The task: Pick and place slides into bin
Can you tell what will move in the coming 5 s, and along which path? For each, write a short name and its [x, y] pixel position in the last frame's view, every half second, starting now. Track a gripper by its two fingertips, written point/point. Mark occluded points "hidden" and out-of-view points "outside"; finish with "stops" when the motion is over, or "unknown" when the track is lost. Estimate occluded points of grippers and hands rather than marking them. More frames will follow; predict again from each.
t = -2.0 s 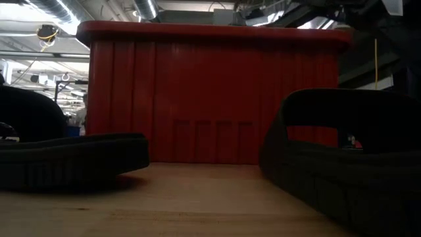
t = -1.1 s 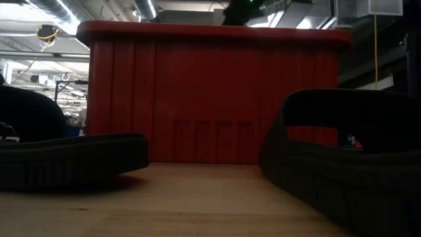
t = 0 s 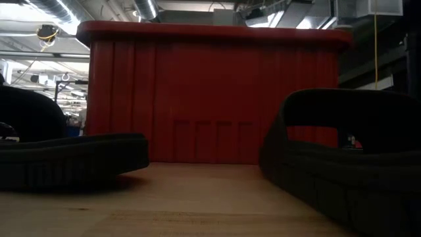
right gripper: outside outside outside outside outside outside outside outside [272, 92]/[308, 111] [259, 116]/[290, 131] [253, 138]/[272, 145]

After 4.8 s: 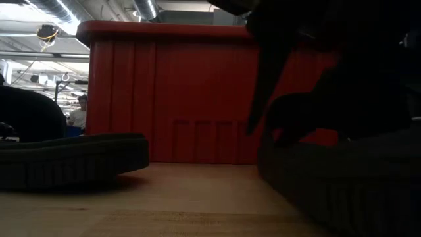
black slide sandal: [349, 163] [345, 161] [335, 148] [316, 69] [270, 3] hidden hidden hidden hidden hidden [245, 4]
right gripper: [249, 134]/[276, 145] [259, 144]/[266, 145] [289, 135]/[297, 140] [253, 8]/[264, 9] outside outside outside outside outside outside outside

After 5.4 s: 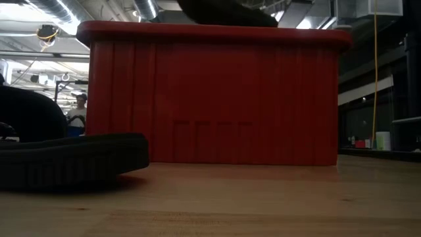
right gripper: outside [225, 45]/[230, 46] [211, 72]/[219, 73] [206, 83]/[220, 85] [207, 90]/[226, 92] [220, 85]/[239, 86] [232, 97]/[251, 98] [237, 104]/[255, 105] [240, 111]/[258, 113] [242, 116]/[260, 117] [243, 117]/[260, 118]

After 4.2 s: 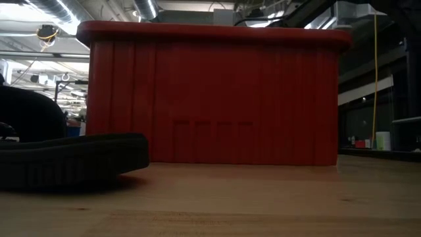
right gripper: [242, 115]/[259, 117] [243, 116]/[260, 117] [243, 117]/[260, 118] [243, 117]/[261, 118] [235, 106]/[253, 107] [224, 85]/[243, 86] [215, 61]/[233, 63] [207, 43]/[225, 44] outside outside outside

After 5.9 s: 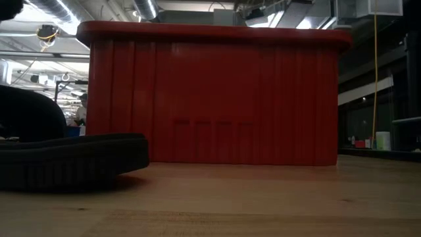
black slide sandal: [53, 146] [53, 146] [53, 146] [53, 146] [55, 146] [61, 147] [67, 147] [70, 147] [70, 147] [73, 146] [88, 90]

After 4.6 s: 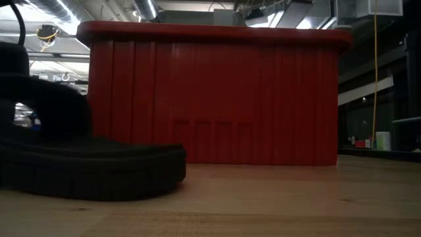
black slide sandal: [74, 146] [93, 66] hidden hidden hidden hidden hidden hidden [224, 2] [223, 3] [220, 6]

